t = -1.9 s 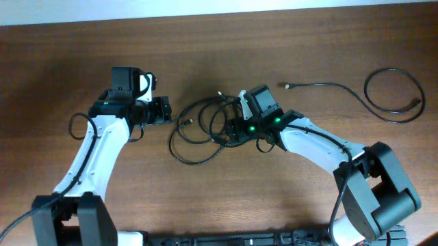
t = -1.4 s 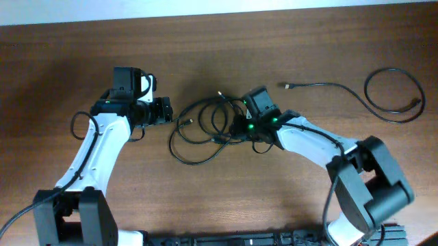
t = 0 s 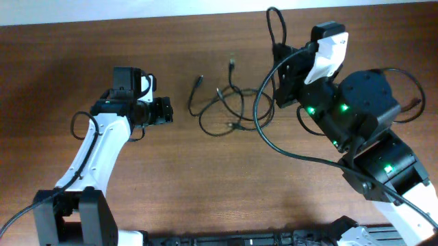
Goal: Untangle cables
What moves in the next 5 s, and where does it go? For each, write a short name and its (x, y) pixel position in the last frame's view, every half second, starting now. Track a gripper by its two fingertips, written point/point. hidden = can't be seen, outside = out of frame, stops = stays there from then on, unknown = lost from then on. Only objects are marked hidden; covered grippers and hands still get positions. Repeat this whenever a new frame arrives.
black cable: (255, 90) (247, 92) (248, 91) (264, 88) (333, 81) (376, 103) (373, 103) (390, 111) (396, 107) stops
black cable: (222, 109) (220, 117) (221, 118) (216, 111) (199, 91) (184, 88) (215, 100) (227, 105) (239, 111) (246, 116) (243, 116)
robot's left gripper: (150, 115)/(172, 111) (176, 105)/(202, 106) (206, 109)/(224, 121) (199, 109)/(199, 109) (141, 109)/(141, 109) (146, 111)/(146, 111) (191, 114)/(191, 114) (199, 117)/(199, 117) (224, 118)/(235, 127) (191, 115)/(208, 122) (160, 117)/(180, 117)
robot's right gripper: (275, 48)/(275, 48) (257, 54)/(257, 54) (257, 52)/(257, 52) (278, 53)/(278, 53) (401, 48)/(401, 48) (430, 57)/(430, 57) (418, 66)/(418, 66) (376, 66)/(407, 86) (317, 79)/(347, 87) (271, 112)/(300, 111) (243, 138)/(269, 131)

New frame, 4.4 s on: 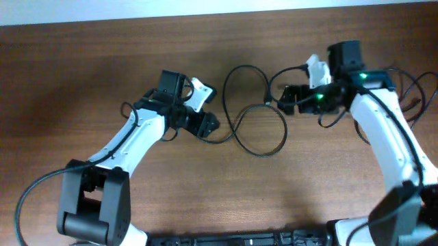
black cable: (246, 116) (244, 116) (243, 116) (242, 117) (240, 113) (276, 58) (381, 71) (397, 76) (400, 82) (402, 88) (396, 91)
robot's left gripper: (202, 117)/(218, 125) (160, 117)/(181, 117) stops
robot's right gripper: (277, 107)/(306, 107) (247, 133)/(274, 128) (240, 150)/(259, 137) (251, 153)/(259, 148) (247, 146)/(247, 146) (286, 33)/(286, 33) (430, 21)/(430, 22) (432, 25)/(433, 25) (432, 25)/(432, 25) (429, 30)/(430, 31) (402, 51)/outside

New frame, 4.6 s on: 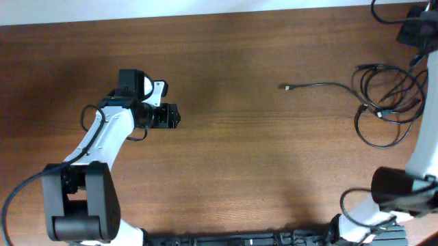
black cable: (402, 90) (394, 92) (386, 94) stops
robot's left gripper: (160, 119)/(180, 119) (160, 119)/(180, 119) (164, 113)/(187, 113) (174, 99)/(203, 103) (143, 128)/(175, 124) (139, 140)/(172, 136) (141, 136)/(175, 137) (126, 137)/(165, 137) stops
robot's right gripper: (430, 35)/(430, 35) (398, 50)/(437, 66) (369, 53)/(404, 68) (328, 62)/(356, 68) (301, 89)/(330, 90) (307, 110)/(336, 110) (313, 137)/(350, 136) (312, 137)/(350, 136) (305, 138)/(341, 138) (304, 139)/(338, 139) (315, 138)/(353, 137)

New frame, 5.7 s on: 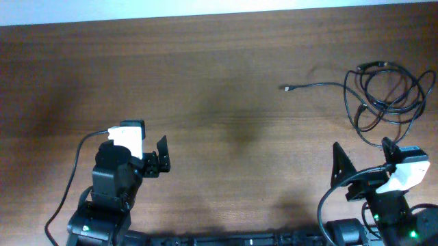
robot's left gripper: (126, 137)/(165, 137) (126, 137)/(165, 137) (126, 137)/(165, 137) (127, 137)/(165, 137) (127, 137)/(165, 138) (127, 137)/(165, 138) (127, 137)/(165, 138) (126, 137)/(165, 138) (118, 151)/(155, 147) (109, 137)/(149, 136) (124, 142)/(161, 145)
robot's right gripper: (336, 143)/(381, 138) (338, 138)/(383, 133) (330, 132)/(373, 127) (320, 125)/(360, 121) (308, 136)/(346, 131) stops

